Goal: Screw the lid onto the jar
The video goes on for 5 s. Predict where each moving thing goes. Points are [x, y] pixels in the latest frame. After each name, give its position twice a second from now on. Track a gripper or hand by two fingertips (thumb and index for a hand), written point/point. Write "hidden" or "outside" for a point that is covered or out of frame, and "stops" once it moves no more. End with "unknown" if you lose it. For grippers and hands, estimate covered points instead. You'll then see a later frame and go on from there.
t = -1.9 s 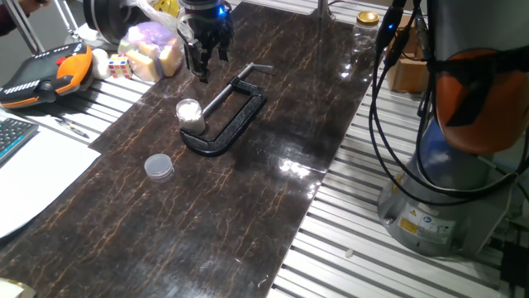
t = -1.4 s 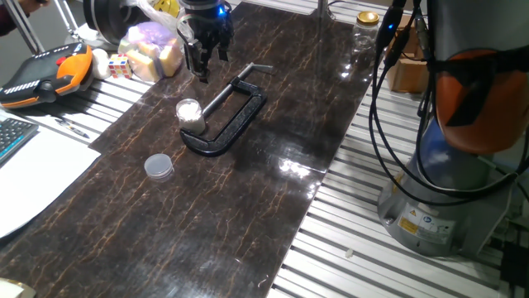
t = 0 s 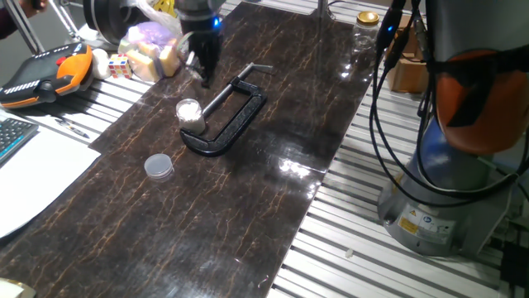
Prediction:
human hand: [40, 8]/[46, 4] [34, 17]/[41, 13] [31, 21]/[39, 17] [29, 24]/[38, 21] [31, 19]/[40, 14] [36, 13]/[45, 8] [41, 10]/[50, 5] [39, 12]/[47, 8] [37, 16]/[45, 12] [35, 20]/[43, 17] [33, 25]/[42, 21]
gripper: [207, 87]/[207, 87] [197, 105]/[197, 105] [191, 115]/[191, 115] [185, 122]/[185, 122] [185, 132]/[185, 132] [185, 132]/[185, 132] [185, 132]/[185, 132] [174, 139]/[180, 131] [160, 153]/[172, 136] [151, 165]/[169, 144] [148, 170]/[168, 148]

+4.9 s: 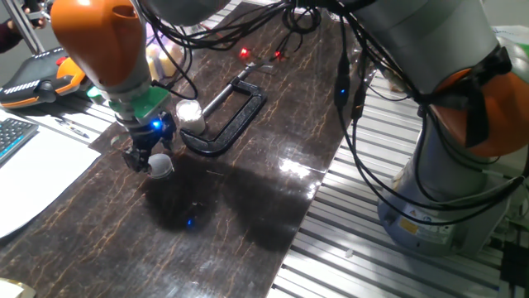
translucent round plastic lid: [159, 166] [159, 166] [159, 166] [159, 166] [159, 166] [159, 166] [158, 166] [155, 158] [155, 149] [156, 137] [161, 119]
human hand: [33, 24]/[42, 21] [34, 27]/[43, 23] [35, 30]/[44, 26] [35, 30]/[44, 26] [36, 31]/[45, 27] [36, 31]/[45, 28] [36, 31]/[45, 27] [32, 24]/[42, 21] [32, 20]/[41, 17] [32, 16]/[42, 12] [36, 9]/[44, 5]
gripper: [148, 170]/[168, 148] [147, 174]/[168, 151] [145, 175]/[168, 151] [146, 176]/[168, 152] [146, 177]/[168, 153] [147, 177]/[168, 155] [149, 176]/[166, 156] [146, 169]/[164, 149] [145, 157]/[163, 137] [146, 148]/[165, 129] [152, 129]/[170, 110]

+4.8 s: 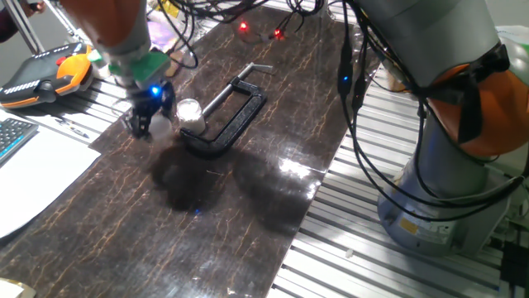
translucent round plastic lid: [158, 127] [165, 108] [173, 106] [181, 103] [185, 102] [184, 101] [185, 100] [187, 101] stops
human hand: [34, 12]/[43, 7] [39, 4]/[46, 1] [41, 4]/[48, 1] stops
gripper: [149, 138]/[168, 120] [158, 120]/[175, 102] [169, 113]/[184, 95] [175, 111]/[190, 93] [176, 111]/[191, 94] [174, 111]/[189, 94] [175, 109]/[190, 92] [178, 110]/[193, 94] [179, 113]/[193, 96] stops

